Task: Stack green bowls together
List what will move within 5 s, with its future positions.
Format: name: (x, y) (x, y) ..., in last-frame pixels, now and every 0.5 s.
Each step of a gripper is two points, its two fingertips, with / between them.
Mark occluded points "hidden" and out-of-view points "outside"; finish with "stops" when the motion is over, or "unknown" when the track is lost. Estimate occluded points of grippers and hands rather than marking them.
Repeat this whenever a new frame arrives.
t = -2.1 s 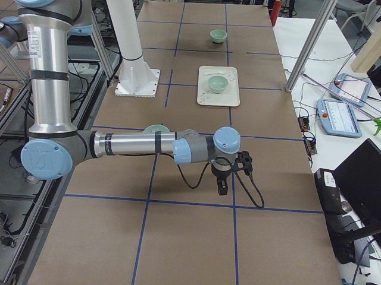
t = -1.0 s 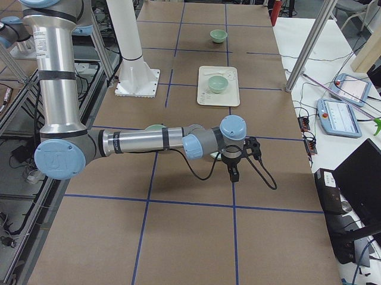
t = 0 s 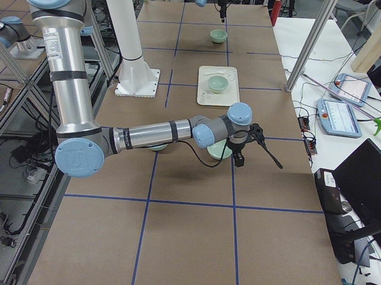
green bowl: (218, 36) (223, 36) (227, 35) (231, 34) (225, 56) (220, 78) (216, 81) stops
left gripper: (223, 23)/(223, 20) (225, 25)/(226, 23) (228, 27)/(228, 25) (230, 29)/(230, 27) (224, 50)/(224, 48) (218, 72)/(218, 71) stops

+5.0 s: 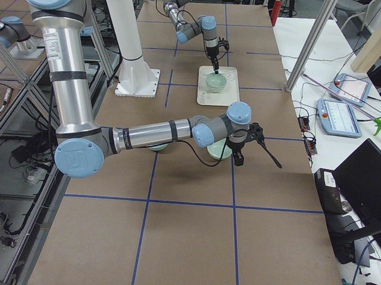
green bowl: (220, 148) (220, 148) (220, 148) (220, 148) (220, 148) (220, 148) (219, 146) (222, 135) (229, 107) (223, 84) (219, 76)
left gripper: (217, 74)/(216, 71) (224, 46)/(224, 44) (230, 20)/(231, 18) outside outside outside outside outside outside outside outside
right gripper: (239, 166)/(238, 162) (238, 163)/(236, 159) (236, 160)/(235, 156) (232, 159)/(231, 155) (228, 158)/(227, 154) (225, 157)/(224, 153) (225, 157)/(224, 154) (228, 148)/(227, 145) (233, 120)/(233, 118) (226, 94)/(225, 92) (220, 83)/(220, 81)

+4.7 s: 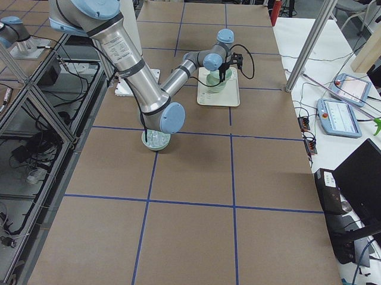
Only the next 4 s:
right gripper: (222, 82)/(222, 80) (218, 84)/(218, 82) (217, 87)/(217, 85) (221, 90)/(221, 87) (240, 108)/(242, 105) (248, 134)/(252, 131) (241, 161)/(245, 159) (234, 189)/(239, 187) (231, 202)/(235, 201)

